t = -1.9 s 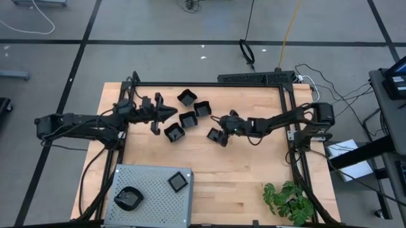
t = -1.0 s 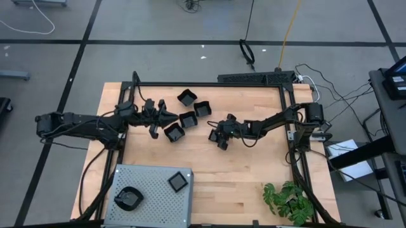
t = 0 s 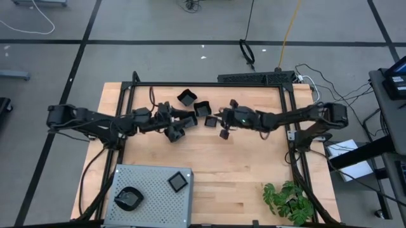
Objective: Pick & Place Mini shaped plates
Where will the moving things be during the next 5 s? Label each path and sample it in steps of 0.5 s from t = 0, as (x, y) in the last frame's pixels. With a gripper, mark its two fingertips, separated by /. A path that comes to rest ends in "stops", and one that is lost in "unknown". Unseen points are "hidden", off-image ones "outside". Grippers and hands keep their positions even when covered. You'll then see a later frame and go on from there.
small black square plate: (211, 122) (211, 122) (211, 122) (217, 128) (220, 130) (220, 130) (218, 126) (214, 120) (212, 108) (211, 106) (210, 110)
robot's left gripper: (189, 112)/(191, 119) (190, 111)/(192, 118) (190, 112)/(192, 119) (190, 113)/(192, 119) (190, 113)/(192, 120) (191, 114)/(192, 120) (191, 115)/(192, 121) (191, 115)/(192, 120) (193, 112)/(195, 119) (204, 101)/(209, 108) (206, 102)/(208, 105)
robot's right gripper: (213, 117)/(214, 114) (208, 128)/(210, 121) (210, 122)/(210, 122) (217, 128)/(217, 128) (225, 128)/(226, 127) (223, 130)/(227, 127) (222, 131)/(224, 129) (217, 130)/(217, 130) (217, 100)/(217, 100) (216, 103)/(216, 103) (215, 107)/(215, 107)

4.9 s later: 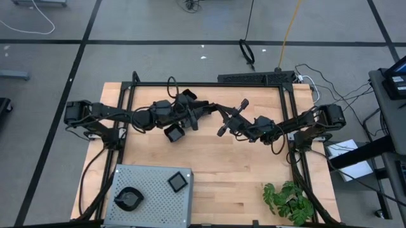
small black square plate: (211, 108) (205, 118) (197, 135) (181, 175) (177, 182) (176, 182) stops
robot's left gripper: (206, 101)/(208, 106) (206, 103)/(206, 104) (195, 129)/(195, 129) (175, 167)/(175, 167) (174, 174)/(174, 176) (175, 175)/(175, 176) (175, 174)/(176, 175) (173, 174)/(174, 176) (169, 172)/(170, 178) (180, 144)/(178, 154) (184, 121)/(185, 132)
robot's right gripper: (216, 106)/(216, 106) (215, 109)/(218, 106) (220, 111)/(227, 105) (220, 110)/(227, 104) (220, 110)/(227, 104) (220, 110)/(227, 104) (220, 110)/(227, 104) (220, 110)/(227, 104) (220, 110)/(227, 104) (205, 139)/(207, 130) (195, 158)/(194, 154)

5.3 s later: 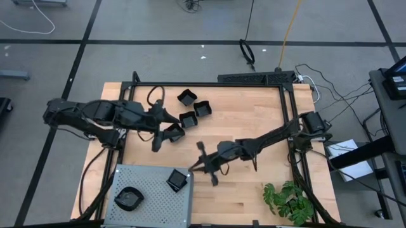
robot's left gripper: (182, 121)/(182, 132) (178, 119)/(178, 130) (179, 117)/(179, 128) (165, 94)/(172, 99) (166, 94)/(172, 97) (166, 93)/(172, 97) (170, 105)/(176, 109) (170, 120)/(175, 125) (168, 122)/(172, 126) (168, 126)/(170, 128) (170, 126)/(170, 126)
robot's right gripper: (188, 170)/(188, 169) (185, 181)/(185, 181) (199, 137)/(199, 136) (230, 103)/(231, 101) (251, 90)/(252, 89) (249, 106)/(250, 105) (255, 109)/(255, 108) stops

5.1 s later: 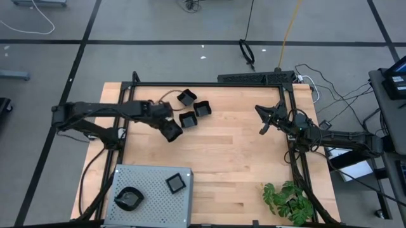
black wavy-edged dish: (172, 131) (158, 143) (151, 161) (150, 176) (150, 182) stops
robot's left gripper: (168, 125)/(168, 125) (164, 133)/(164, 133) (149, 155)/(149, 155) (146, 170)/(146, 170) (145, 177)/(146, 177) (144, 176)/(147, 178) (149, 154)/(154, 157) (167, 111)/(174, 112) (170, 109)/(178, 110) (176, 114)/(183, 115) (176, 118)/(183, 118)

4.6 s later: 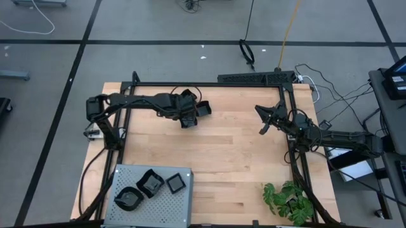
black wavy-edged dish: (188, 120) (188, 120) (188, 120) (189, 120) (189, 119) (190, 120) (190, 122) (191, 123) (180, 140) (161, 167) (152, 181)
robot's left gripper: (176, 114)/(183, 115) (176, 119)/(183, 119) (179, 122)/(185, 122) (179, 121)/(186, 122) (182, 121)/(189, 121) (180, 121)/(187, 121) (185, 123)/(185, 123) (189, 118)/(189, 118) (164, 144)/(164, 144) (144, 176)/(144, 176) (148, 175)/(148, 175)

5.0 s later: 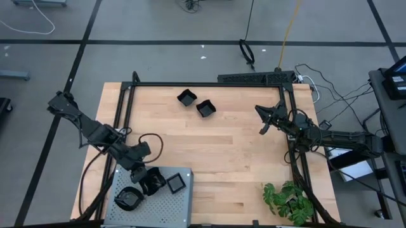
grey perforated tray: (150, 196) (150, 196) (150, 196) (150, 196) (150, 196) (150, 196) (150, 189) stops
robot's left gripper: (148, 175)/(148, 175) (148, 174)/(148, 175) (147, 176)/(148, 181) (154, 148)/(156, 154) (170, 112)/(174, 116) (185, 94)/(191, 97) (181, 91)/(187, 93) (191, 100)/(194, 103) (169, 109)/(170, 111) (166, 118)/(167, 121) (156, 106)/(157, 110)

